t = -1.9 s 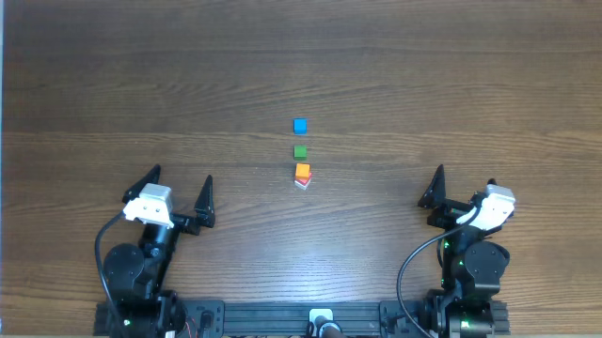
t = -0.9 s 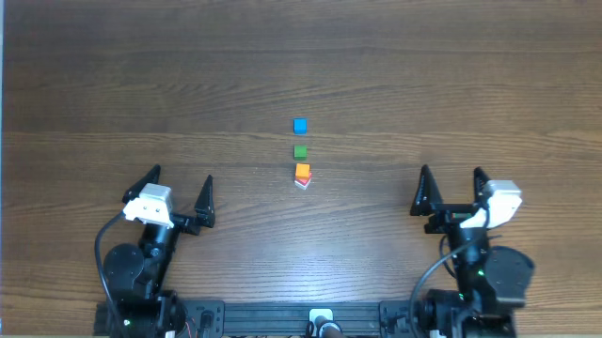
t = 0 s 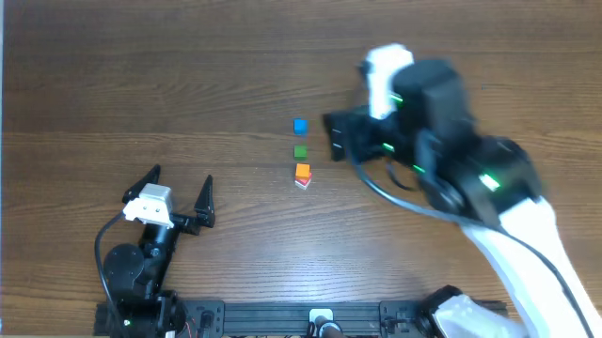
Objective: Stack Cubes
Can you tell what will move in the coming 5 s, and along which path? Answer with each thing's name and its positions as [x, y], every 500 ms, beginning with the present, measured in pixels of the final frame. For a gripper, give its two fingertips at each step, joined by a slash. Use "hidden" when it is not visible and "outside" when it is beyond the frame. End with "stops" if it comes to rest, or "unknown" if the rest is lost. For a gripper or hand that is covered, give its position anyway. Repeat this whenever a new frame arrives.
robot's right gripper: [315, 117]/[369, 100] [282, 122]/[329, 115] [280, 145]/[323, 142] [279, 152]/[321, 148] [281, 155]/[316, 151] [285, 154]/[317, 151] [289, 154]/[317, 152] [292, 157]/[312, 156] [297, 157]/[306, 156] [299, 158]/[307, 158] [297, 147]/[305, 146]

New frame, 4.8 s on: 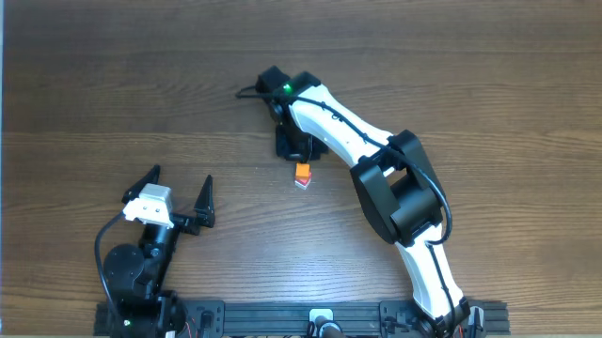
robot's right gripper: [300, 156]/[308, 155] [298, 142]/[306, 142] [298, 147]/[307, 146] [297, 164]/[306, 163] [295, 168]/[303, 167] [297, 172]/[306, 171] stops

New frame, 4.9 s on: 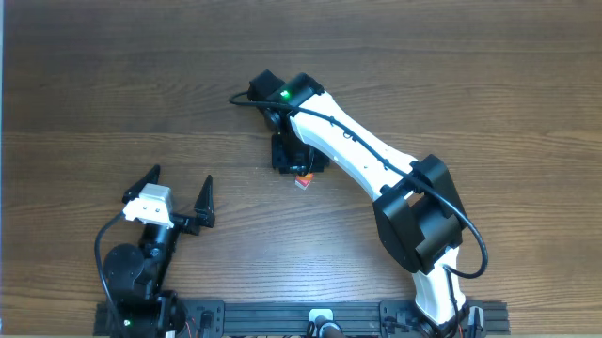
robot's right gripper: [294, 171]/[310, 170] [294, 171]/[310, 170] [295, 172]/[310, 171] [296, 174]/[311, 173] [286, 174]/[321, 172] [278, 162]/[324, 159] [284, 122]/[330, 120] [282, 122]/[324, 115] [285, 129]/[323, 122] [288, 127]/[321, 121] [295, 131]/[317, 126]

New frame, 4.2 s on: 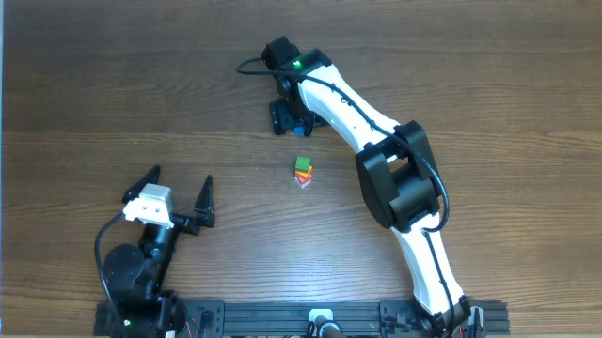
robot's right gripper: [287, 128]/[321, 121] [290, 128]/[320, 122] [299, 130]/[314, 127] [303, 131]/[311, 129] [298, 116]/[306, 114] [291, 117]/[300, 114] [318, 137]/[328, 135] [311, 155]/[321, 154] [305, 161]/[314, 159] [301, 162]/[310, 161] [299, 161]/[308, 160]

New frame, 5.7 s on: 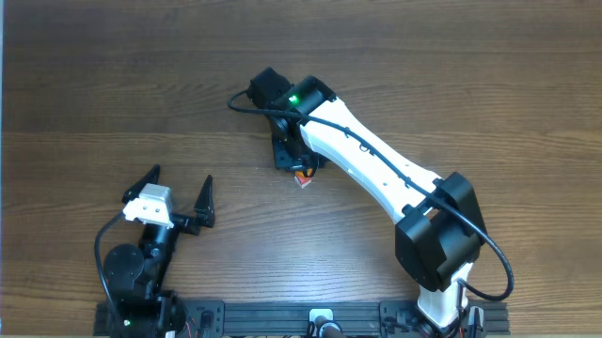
robot's right gripper: [298, 164]/[307, 163] [298, 163]/[306, 162] [297, 163]/[306, 162] [297, 164]/[307, 163] [295, 164]/[309, 162] [281, 167]/[322, 161] [282, 167]/[327, 157] [368, 93]/[429, 87] [455, 133]/[520, 137] [429, 154]/[483, 156] [420, 157]/[471, 159]

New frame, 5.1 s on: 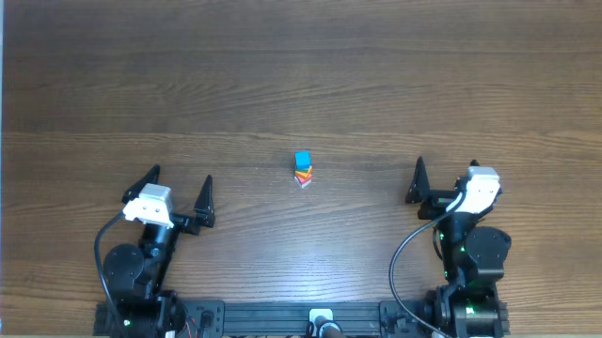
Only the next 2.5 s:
robot's right gripper: [420, 159]/[471, 161] [426, 164]/[476, 167] [428, 166]/[478, 173] stops

